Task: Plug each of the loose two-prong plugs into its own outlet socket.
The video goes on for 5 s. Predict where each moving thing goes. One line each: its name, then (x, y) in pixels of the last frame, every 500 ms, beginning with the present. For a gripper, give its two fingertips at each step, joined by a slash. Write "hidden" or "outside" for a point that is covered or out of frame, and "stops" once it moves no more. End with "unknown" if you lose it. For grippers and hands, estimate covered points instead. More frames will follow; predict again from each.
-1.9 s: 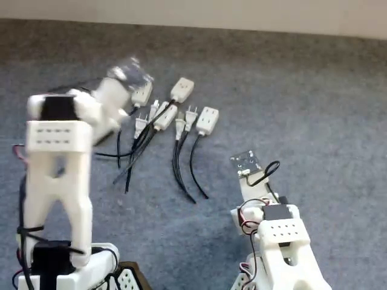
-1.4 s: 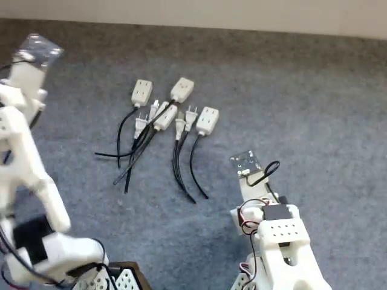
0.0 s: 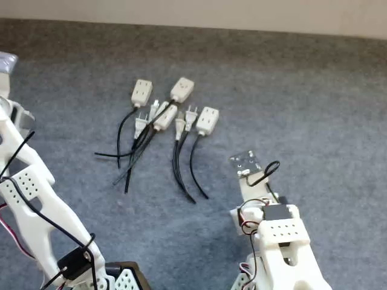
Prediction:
white outlet socket with black cord: (141, 94) (141, 94) (141, 94) (141, 94) hidden hidden hidden hidden hidden (162, 219) (162, 219)
left gripper: (12, 121)/(30, 128) (55, 112)/(73, 119) (97, 102)/(116, 109) (130, 95)/(148, 102) (121, 96)/(138, 103) (130, 127)/(141, 136) (142, 164)/(148, 178) (155, 202)/(156, 220) (158, 209)/(159, 230) (145, 184)/(154, 207) (91, 133)/(129, 130)

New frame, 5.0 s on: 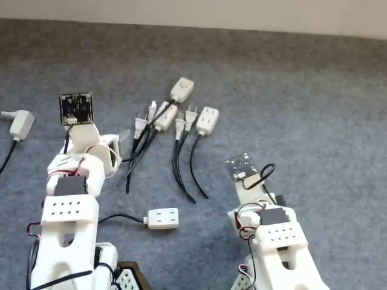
white outlet socket with black cord: (207, 121) (207, 121) (207, 120) (206, 116) (205, 112) (204, 112) (204, 113) (204, 114) (203, 114) (203, 114) (208, 114)
left gripper: (91, 133)/(129, 130) (70, 134)/(105, 126) (50, 133)/(83, 122) (45, 133)/(79, 120) (45, 132)/(79, 119) (45, 131)/(79, 118) (47, 131)/(81, 117) (49, 130)/(83, 118) (51, 130)/(85, 120) stops
right gripper: (244, 198)/(251, 196) (205, 155)/(219, 151) (177, 131)/(194, 127) (172, 127)/(189, 124) (171, 125)/(190, 121) (166, 128)/(184, 122) (172, 132)/(187, 127) (175, 133)/(189, 127) (169, 131)/(184, 124) (163, 136)/(176, 128) (166, 134)/(181, 126)

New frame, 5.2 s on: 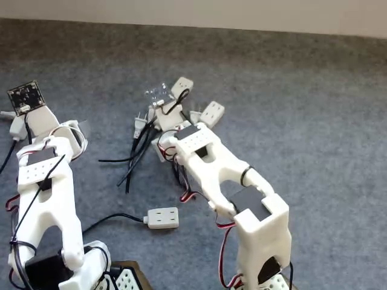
white two-prong plug with black cord: hidden hidden hidden hidden hidden hidden hidden hidden hidden (175, 156) (169, 173)
left gripper: (52, 129)/(87, 121) (54, 129)/(89, 121) (58, 129)/(93, 121) (58, 129)/(93, 121) (62, 129)/(97, 123) (66, 129)/(101, 125) (66, 129)/(101, 125) (66, 129)/(101, 125) (67, 129)/(102, 126) (91, 128)/(132, 137) (120, 158)/(163, 170)
right gripper: (171, 130)/(186, 123) (177, 127)/(186, 123) (186, 118)/(193, 114) (261, 151)/(268, 146) (260, 168)/(267, 163) (259, 185)/(265, 180) (254, 186)/(261, 181) (256, 184)/(263, 178) (243, 175)/(250, 170) (172, 161)/(179, 154) (166, 177)/(173, 170)

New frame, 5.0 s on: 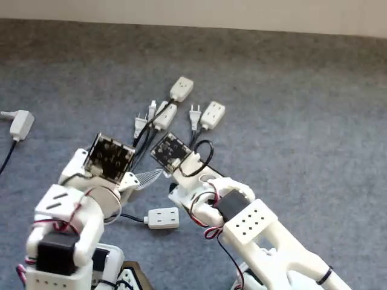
white two-prong plug with black cord: (169, 173) hidden hidden (170, 188) (168, 190) hidden hidden hidden hidden hidden hidden
left gripper: (120, 158)/(163, 170) (126, 168)/(160, 182) (128, 167)/(164, 181) (131, 166)/(167, 180) (117, 163)/(154, 172) (45, 146)/(85, 132) (15, 133)/(48, 122) (0, 122)/(16, 117) stops
right gripper: (166, 177)/(173, 170) (160, 189)/(167, 182) (163, 191)/(170, 184) (166, 192)/(173, 185) (167, 195)/(173, 188) (168, 198)/(175, 192) (168, 200)/(175, 195) (169, 207)/(177, 203) (165, 212)/(173, 208) (167, 212)/(175, 209) (169, 212)/(178, 209)

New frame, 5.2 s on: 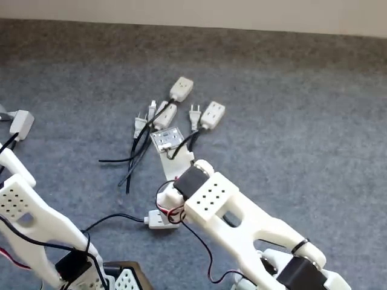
white two-prong plug with black cord: hidden hidden hidden hidden hidden (172, 211) hidden hidden (171, 219) hidden (175, 211)
left gripper: (0, 121)/(13, 117) (0, 121)/(13, 117) (1, 121)/(14, 117) (16, 123)/(35, 120) (66, 155)/(78, 165) (117, 186)/(121, 210) (148, 199)/(149, 227) (155, 202)/(154, 225) (156, 203)/(155, 224) (156, 196)/(154, 221) (154, 191)/(153, 220)
right gripper: (170, 213)/(178, 210) (168, 211)/(176, 208) (167, 214)/(175, 210) (176, 212)/(185, 208) (216, 202)/(230, 200) (257, 192)/(274, 191) (272, 191)/(293, 190) (263, 194)/(285, 191) (259, 196)/(281, 191) (258, 193)/(280, 189) (258, 192)/(280, 188)

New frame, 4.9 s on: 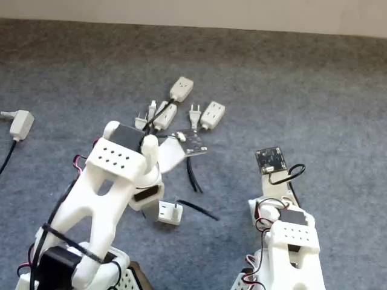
white outlet socket with black cord: (166, 213) (166, 213) (166, 213) hidden hidden (68, 111) (70, 114) hidden (70, 114) stops
white two-prong plug with black cord: (175, 211) (175, 211) (175, 211) hidden hidden hidden (71, 101) hidden (71, 101) stops
white outlet socket with black cord: (165, 116) (165, 116) (165, 116) (165, 116) (161, 118) (160, 118) (160, 118) (160, 118) hidden (160, 118) (155, 119)
white two-prong plug with black cord: (140, 126) (140, 126) (140, 126) hidden (130, 120) (130, 120) (130, 120) (130, 120) hidden hidden hidden
left gripper: (154, 191)/(152, 221) (157, 191)/(154, 214) (162, 202)/(161, 228) (145, 165)/(149, 185) (73, 118)/(85, 132) (58, 107)/(73, 118) (57, 106)/(77, 119) (70, 92)/(94, 101) (123, 101)/(143, 120) (152, 108)/(166, 131) (149, 111)/(160, 132)

